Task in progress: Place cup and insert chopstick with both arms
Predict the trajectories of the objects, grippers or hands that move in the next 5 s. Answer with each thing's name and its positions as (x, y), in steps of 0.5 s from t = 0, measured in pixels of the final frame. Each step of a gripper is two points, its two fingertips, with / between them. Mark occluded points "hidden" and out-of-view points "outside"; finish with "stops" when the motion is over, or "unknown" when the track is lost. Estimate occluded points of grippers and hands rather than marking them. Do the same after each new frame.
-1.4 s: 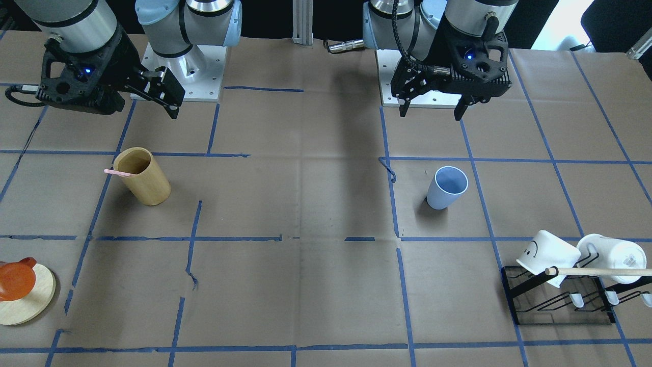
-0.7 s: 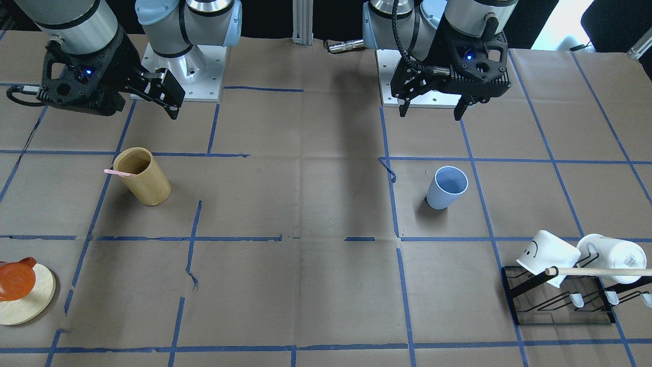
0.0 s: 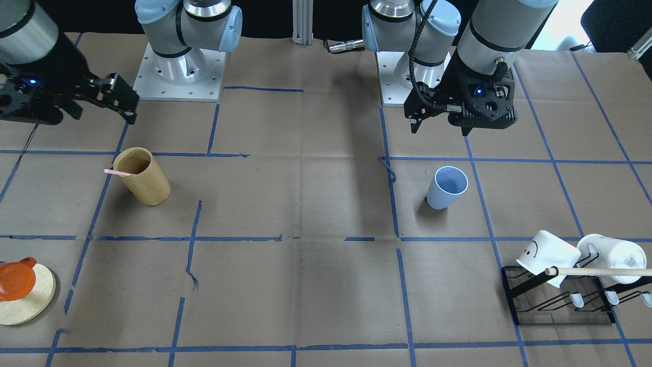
light blue cup: (446, 188) (446, 188) (446, 188) (444, 189) (438, 195) (431, 200) (360, 217) (318, 222) (298, 225) stops
pink chopstick: (128, 176) (128, 176) (128, 176) (128, 176) (128, 176) (128, 176) (128, 176) (128, 176) (124, 173) (115, 163) (103, 144)
robot's left gripper: (460, 132)/(414, 130) (457, 158)/(417, 155) (448, 171)/(412, 169) (442, 179)/(412, 177) (433, 182)/(425, 182) (419, 191)/(417, 191) (347, 210)/(345, 210) (289, 220)/(287, 220) (289, 218)/(278, 221) (302, 215)/(272, 221) (347, 181)/(309, 183)
robot's right gripper: (133, 119)/(83, 114) (94, 131)/(45, 127) (118, 164)/(72, 158) (131, 177)/(85, 172) (130, 173)/(84, 168) (128, 175)/(87, 170) (121, 175)/(98, 172) (114, 173)/(107, 172) (108, 173)/(104, 173) (84, 156)/(79, 155) (61, 124)/(55, 124)

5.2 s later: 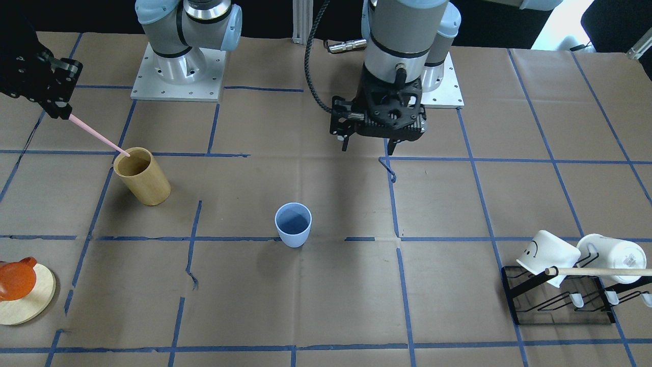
pink chopstick: (98, 135) (157, 154) (216, 174) (274, 194) (282, 199) (287, 203) (287, 213) (283, 230) stops
robot's left gripper: (386, 153)/(344, 150) (439, 122)/(389, 116) (450, 116)/(400, 111) stops
robot's right gripper: (67, 115)/(61, 115) (109, 124)/(104, 124) (190, 154)/(185, 153) (263, 173)/(258, 172) (281, 179)/(277, 178) (281, 188)/(277, 187) (283, 195)/(276, 193) (284, 200)/(247, 190) (230, 174)/(178, 163) (187, 131)/(135, 124) (187, 116)/(136, 109)

